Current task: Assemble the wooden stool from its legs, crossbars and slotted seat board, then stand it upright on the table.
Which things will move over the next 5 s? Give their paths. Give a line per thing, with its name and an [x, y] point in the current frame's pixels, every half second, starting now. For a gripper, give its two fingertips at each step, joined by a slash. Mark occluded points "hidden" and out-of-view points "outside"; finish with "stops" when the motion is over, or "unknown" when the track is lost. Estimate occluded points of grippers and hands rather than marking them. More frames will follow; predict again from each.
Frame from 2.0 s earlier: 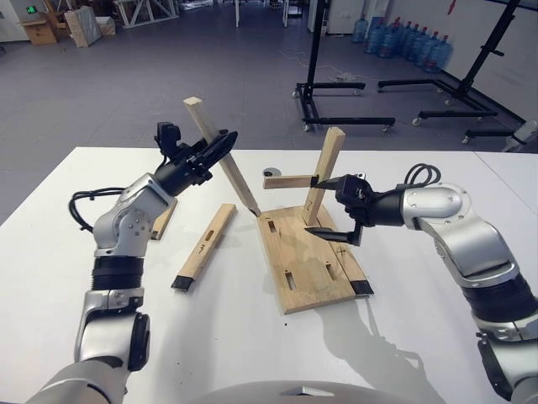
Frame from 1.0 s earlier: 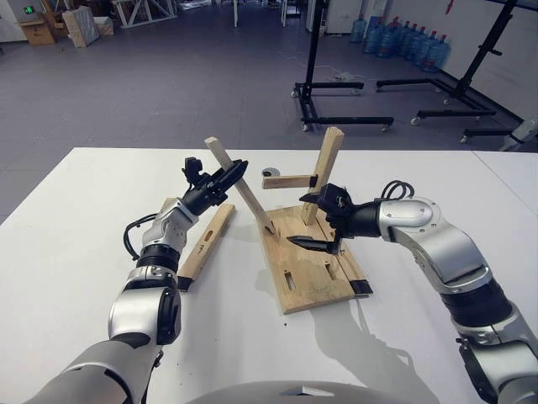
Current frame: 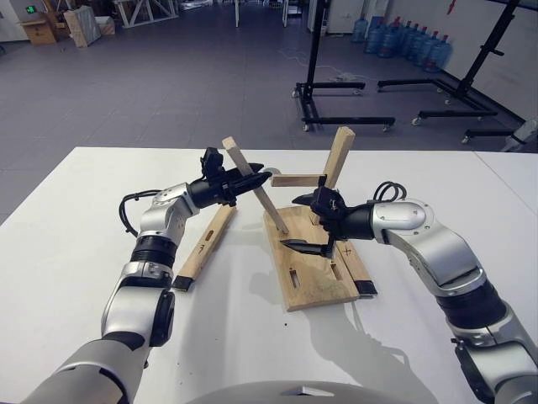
wooden stool leg: [256, 187] [256, 185] [256, 186] [253, 187] [252, 188] [254, 189] [260, 186] [267, 190] stops
short wooden crossbar: [299, 180] [299, 180] [299, 180] [299, 180] [298, 182] [294, 183] [296, 183] [301, 185] [299, 185] [299, 187] [298, 193]
left gripper: [272, 173]/[264, 165] [272, 173]/[265, 164] [272, 173]/[264, 166] [267, 179]/[261, 168] [267, 181]/[261, 170] [270, 185]/[265, 173] [276, 181]/[272, 172] [284, 186]/[280, 175] [284, 189]/[280, 177] [285, 189]/[280, 177] [284, 194]/[278, 182]
right gripper: [280, 242]/[292, 201] [278, 243]/[290, 203] [277, 244]/[288, 205] [277, 245]/[288, 205] [274, 247]/[286, 206] [273, 249]/[285, 209] [267, 231]/[282, 192] [269, 208]/[288, 169] [275, 184]/[296, 144] [286, 140]/[312, 94] [286, 178]/[302, 138]

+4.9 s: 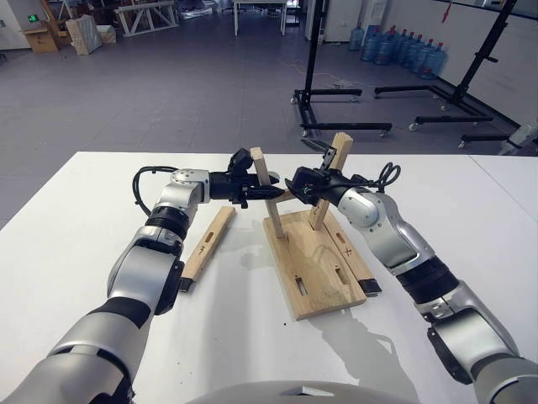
short wooden crossbar: hidden hidden hidden hidden [162, 220] [162, 220] [184, 182] [207, 144] [229, 107] [244, 115] [254, 120]
left gripper: [285, 192]/[279, 180] [280, 205]/[271, 189] [276, 217]/[264, 198] [232, 222]/[211, 211] [177, 226]/[146, 224] [171, 228]/[148, 227] [190, 194]/[169, 191] [210, 160]/[190, 155] [230, 126]/[211, 119] [245, 132]/[228, 124] [255, 136]/[238, 128]
right gripper: [285, 179]/[301, 140] [288, 174]/[305, 134] [291, 169]/[309, 127] [325, 118]/[356, 97] [367, 56]/[414, 61] [356, 64]/[402, 71] [346, 55]/[380, 72] [335, 45]/[359, 73] [324, 36]/[337, 74] [278, 53]/[295, 99] [252, 66]/[270, 111]

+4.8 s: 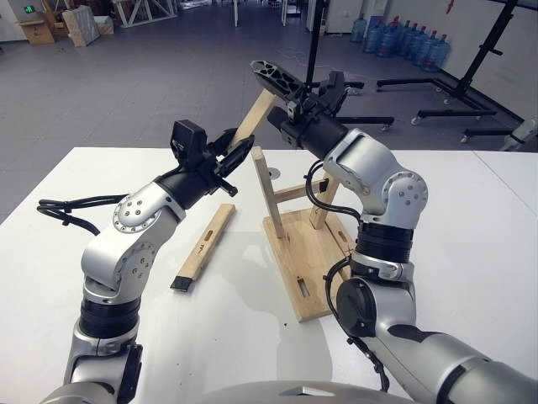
short wooden crossbar: [253, 120] [254, 121] [255, 120] [264, 124] [320, 140] [381, 175] [366, 210] [364, 214] [361, 217] stops
left gripper: [255, 136]/[238, 128] [256, 136]/[239, 129] [256, 137]/[240, 129] [262, 139]/[242, 126] [167, 66]/[145, 72] [132, 98]/[114, 113] [151, 114]/[127, 137] [154, 116]/[130, 138] [158, 118]/[133, 139] [162, 120]/[135, 140] [164, 121]/[137, 140]
right gripper: [250, 63]/[269, 114] [255, 69]/[270, 108] [259, 84]/[270, 102] [265, 95]/[275, 108] [323, 114]/[335, 114] [385, 153]/[397, 151] [370, 186]/[382, 189] [367, 191]/[379, 195] [359, 195]/[373, 198] [349, 199]/[363, 199] [343, 208]/[367, 208]

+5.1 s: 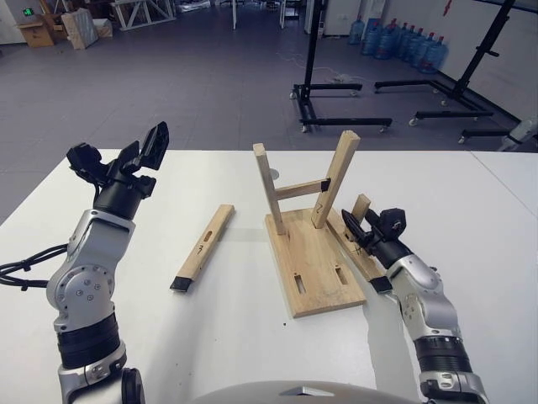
wooden stool leg: [271, 189] [271, 189] [271, 189] [271, 189] [271, 189] [271, 189] [271, 189] [269, 192] [267, 195] [264, 199] [264, 199]
short wooden crossbar: [357, 218] [358, 218] [358, 218] [359, 218] [360, 219] [357, 219] [356, 220] [371, 179] [397, 111] [424, 43] [340, 76]
wooden stool leg marked 4: [357, 248] [357, 248] [357, 248] [357, 248] [357, 248] [357, 248] [357, 249] [352, 211] [344, 146] [337, 82] [267, 115]
left gripper: [165, 121]/[138, 141] [166, 121]/[139, 140] [169, 125]/[142, 143] [174, 136]/[146, 153] [178, 147]/[150, 163] [188, 162]/[159, 179] [191, 171]/[161, 189] [195, 154]/[172, 172] [201, 123]/[188, 141] [207, 91]/[204, 110] [242, 81]/[241, 107]
right gripper: [342, 210]/[368, 210] [372, 153]/[400, 151] [390, 129]/[418, 125] [391, 154]/[416, 147] [392, 179]/[414, 170] [369, 236]/[389, 222] [353, 263]/[378, 246] [353, 240]/[376, 222] [356, 189]/[376, 174] [358, 138]/[375, 125] [296, 164]/[311, 153]

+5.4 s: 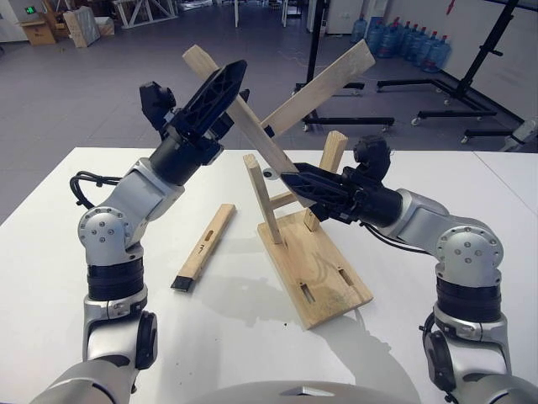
slotted wooden seat board: [313, 266] [313, 266] [313, 266] [313, 266] [304, 267] [295, 269] [288, 270] [288, 270] [288, 270] [288, 270] [283, 257]
wooden stool leg: [264, 199] [264, 199] [264, 199] [264, 199] [260, 196] [257, 193] [254, 190] [254, 190] [254, 190] [254, 190] [247, 181]
wooden stool leg marked 2: [325, 181] [325, 181] [325, 181] [325, 181] [326, 185] [327, 188] [327, 191] [327, 191] [327, 191] [326, 191] [314, 181]
short wooden crossbar: [295, 195] [295, 195] [295, 195] [295, 195] [293, 196] [291, 196] [290, 197] [290, 197] [290, 197] [289, 197] [280, 188]
short wooden crossbar: [318, 90] [313, 93] [309, 95] [298, 121] [289, 129] [281, 137] [278, 153] [297, 203] [312, 243] [313, 252] [314, 252]
wooden stool leg marked 4: [253, 132] [251, 135] [250, 137] [245, 154] [236, 157] [227, 161] [224, 171] [245, 208] [263, 238] [268, 245] [270, 245]
left gripper: [246, 61]/[249, 90] [250, 82]/[253, 98] [245, 83]/[248, 98] [242, 103]/[240, 115] [236, 109]/[232, 121] [229, 116]/[224, 126] [230, 131]/[224, 138] [260, 178]/[255, 173] [285, 217]/[279, 202] [291, 233]/[282, 214] [293, 245]/[279, 220]
right gripper: [280, 175]/[294, 163] [277, 176]/[291, 165] [274, 177]/[288, 167] [290, 184]/[293, 164] [302, 224]/[307, 197] [315, 264]/[320, 231] [325, 295]/[332, 256] [328, 286]/[336, 249] [329, 280]/[339, 244] [324, 284]/[335, 247] [321, 290]/[333, 253]

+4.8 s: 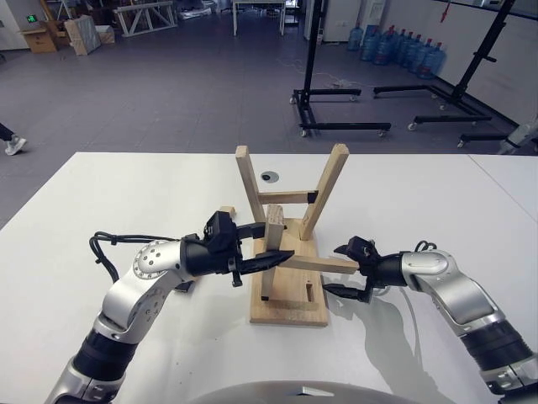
slotted wooden seat board: [288, 270] [276, 238] [276, 236] [279, 241] [284, 245] [288, 245] [288, 246] [287, 246] [282, 247] [278, 248] [276, 248]
wooden stool leg: [254, 190] [236, 168] [232, 169] [236, 173] [244, 174] [248, 174] [247, 175] stops
wooden stool leg marked 2: [324, 192] [298, 165] [292, 163] [297, 167] [306, 170] [312, 170] [311, 170] [311, 170] [310, 173] stops
short wooden crossbar: [288, 198] [267, 173] [264, 172] [267, 175] [275, 178] [280, 177] [279, 177] [279, 177] [278, 179] stops
short wooden crossbar: [317, 263] [308, 234] [299, 223] [297, 227] [299, 234] [302, 238] [303, 240] [301, 240] [295, 242] [288, 243] [284, 244]
wooden stool leg marked 4: [272, 252] [266, 233] [257, 227] [253, 231] [255, 236] [256, 238] [256, 241] [254, 241] [247, 240] [240, 240] [236, 240]
left gripper: [295, 252]/[284, 226] [289, 233]/[271, 210] [277, 226]/[265, 207] [271, 233]/[263, 213] [272, 241]/[267, 220] [272, 255]/[266, 230] [248, 268]/[237, 232] [198, 252]/[171, 224] [203, 256]/[175, 237] [208, 260]/[178, 250] [211, 263]/[180, 258]
right gripper: [322, 287]/[334, 250] [320, 294]/[331, 258] [317, 293]/[328, 258] [314, 292]/[325, 257] [312, 292]/[323, 257] [311, 292]/[322, 257] [310, 294]/[321, 258] [308, 294]/[320, 256] [312, 275]/[325, 238] [315, 255]/[330, 220] [318, 243]/[333, 210]

